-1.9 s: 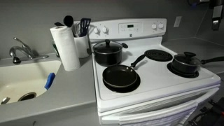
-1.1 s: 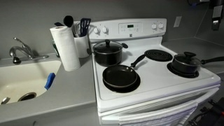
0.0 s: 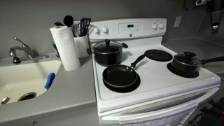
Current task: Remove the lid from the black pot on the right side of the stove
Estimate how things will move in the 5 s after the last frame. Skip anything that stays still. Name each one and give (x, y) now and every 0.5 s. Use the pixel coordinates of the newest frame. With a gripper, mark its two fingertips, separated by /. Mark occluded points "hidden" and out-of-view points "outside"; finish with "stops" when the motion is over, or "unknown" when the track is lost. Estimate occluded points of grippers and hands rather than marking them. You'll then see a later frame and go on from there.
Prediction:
gripper: (214, 33)/(215, 34) (214, 36)/(215, 37) (213, 36)/(217, 37) (206, 37)/(212, 39) (197, 40)/(200, 44) (196, 44)/(196, 49) (194, 50)/(193, 55) (189, 52)/(188, 58) (186, 55)/(185, 58) (185, 55)/(185, 57) (188, 56)/(187, 58)

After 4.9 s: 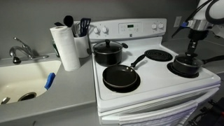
small glass lid with black knob: (189, 60) (189, 58) (188, 54) (184, 52) (175, 53) (160, 57) (153, 64) (158, 69) (160, 71) (158, 71) (156, 71)
gripper: (187, 56)/(187, 58) (187, 54)/(187, 57) (186, 50)/(186, 53) (182, 47)/(182, 49) (176, 48)/(176, 51) (158, 53)/(157, 55) (151, 59)/(149, 62) (158, 65)/(154, 67) (160, 66)/(156, 68) (159, 67)/(154, 68) (157, 67)/(152, 68)

